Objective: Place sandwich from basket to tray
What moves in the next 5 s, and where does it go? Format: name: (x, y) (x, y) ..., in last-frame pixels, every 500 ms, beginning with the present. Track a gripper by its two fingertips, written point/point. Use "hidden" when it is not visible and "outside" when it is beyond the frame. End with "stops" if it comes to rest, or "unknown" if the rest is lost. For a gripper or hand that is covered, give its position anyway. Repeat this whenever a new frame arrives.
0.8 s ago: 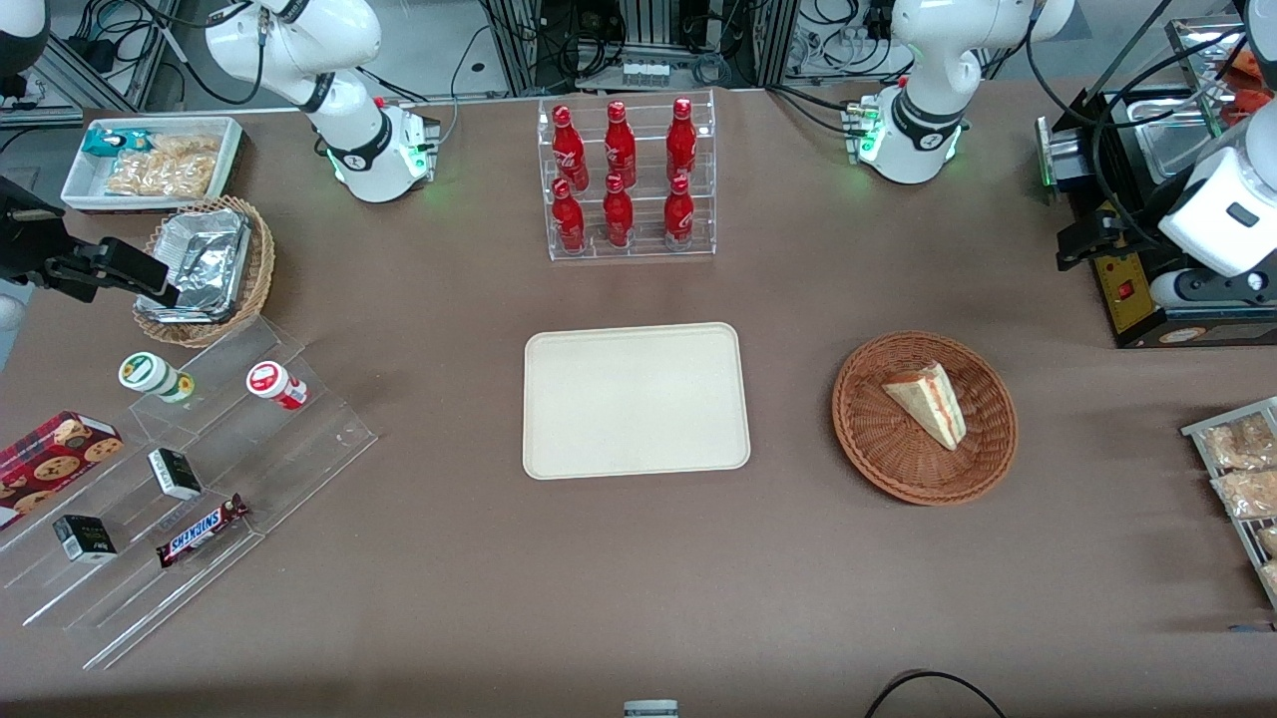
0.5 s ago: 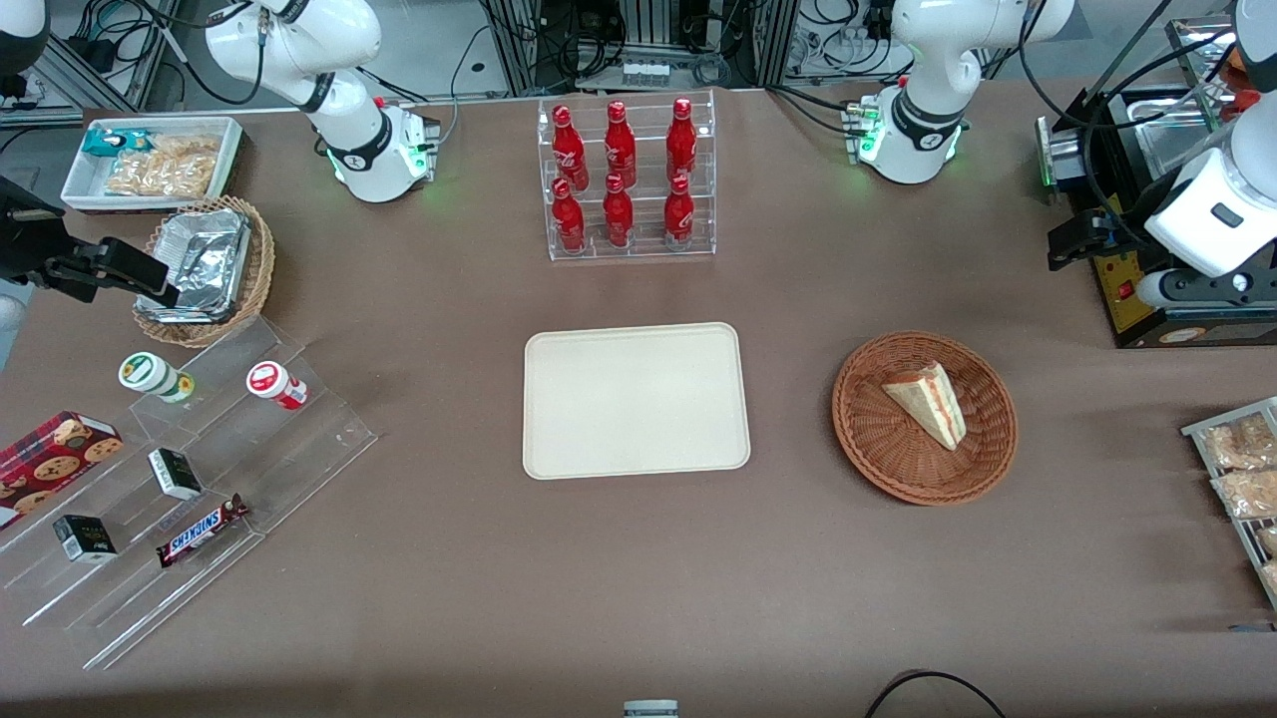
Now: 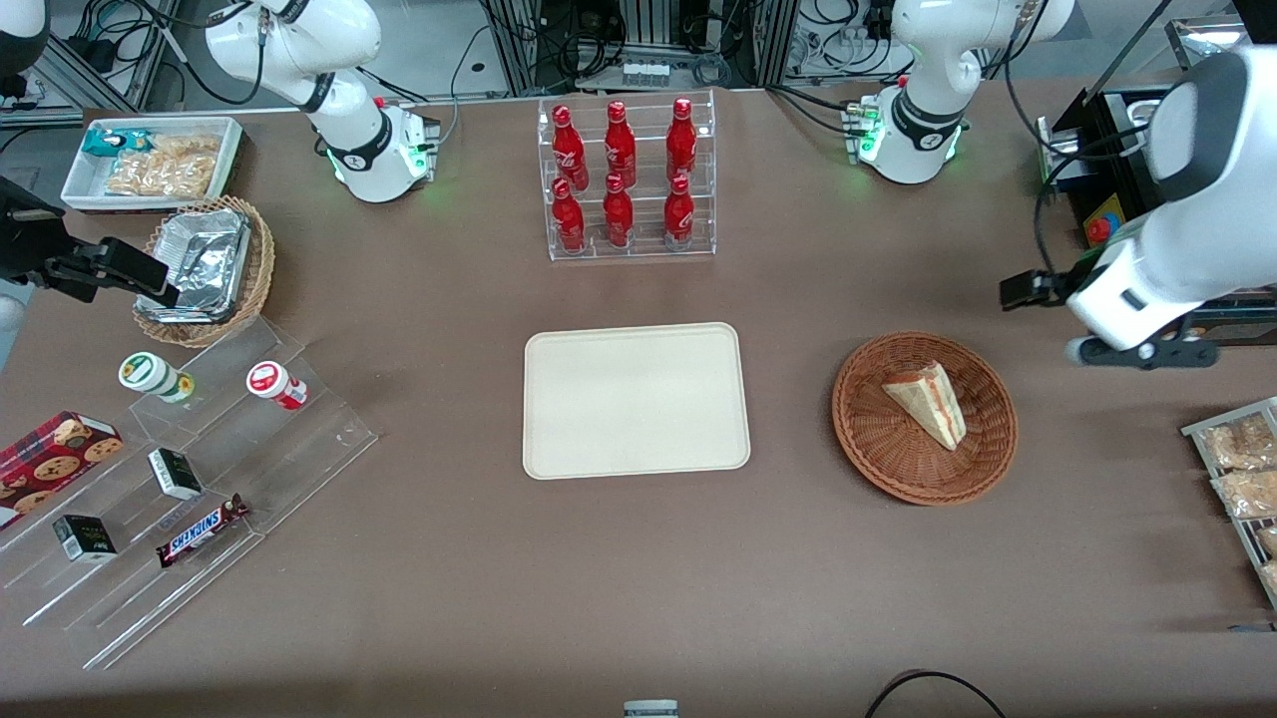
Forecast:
triangular sandwich: (928, 403) (928, 403) (928, 403) (928, 403) (928, 403) (928, 403) (925, 401) (900, 390) (815, 398) (730, 407) (667, 410)
gripper: (1009, 303)/(1083, 304) (945, 348)/(1010, 348) (928, 372)/(981, 355) (925, 392)/(964, 357) (916, 401)/(951, 365) (909, 402)/(942, 368) (918, 393)/(928, 382) (900, 364)/(907, 359) (816, 359)/(824, 356) (710, 373)/(719, 371) (655, 385)/(663, 384)

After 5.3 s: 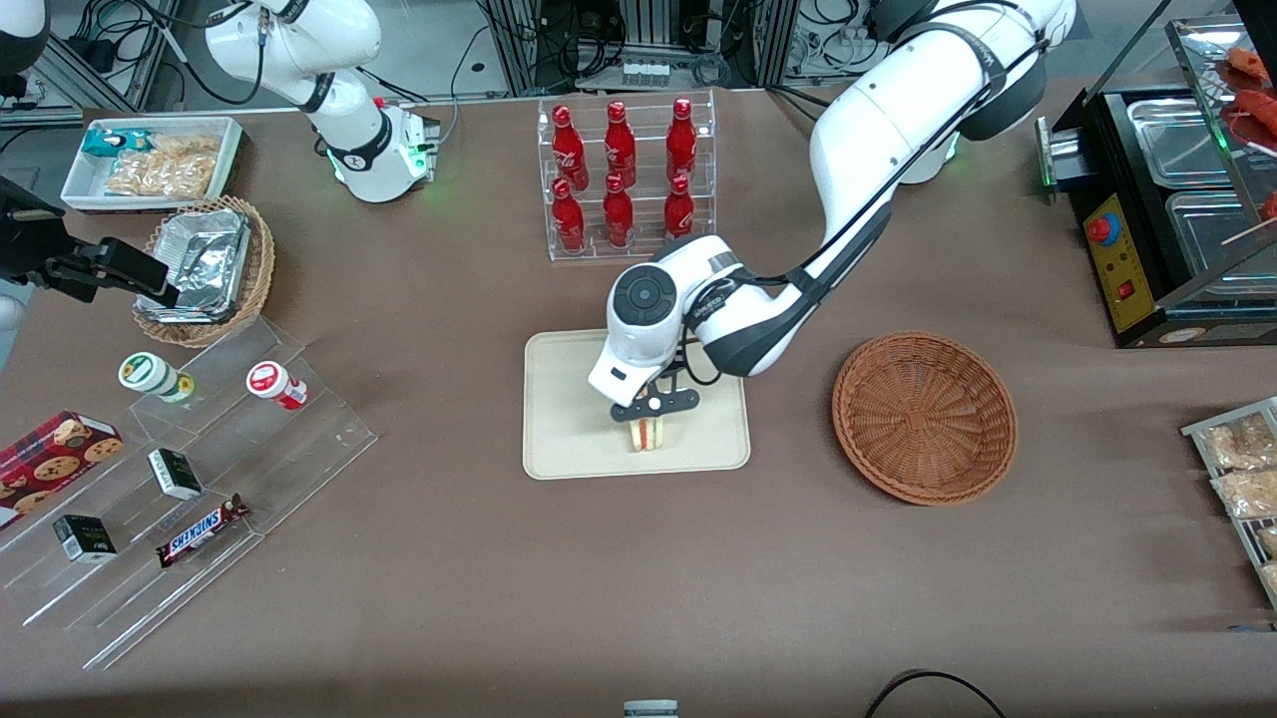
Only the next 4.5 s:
gripper: (639, 383)/(647, 382) (628, 372)/(636, 371) (629, 369)/(637, 368) (613, 372)/(647, 366) (630, 364)/(689, 350) (711, 377)/(772, 356) (786, 384)/(849, 361) (849, 355)/(917, 340) (937, 297)/(1010, 295) (1040, 256)/(1118, 263)

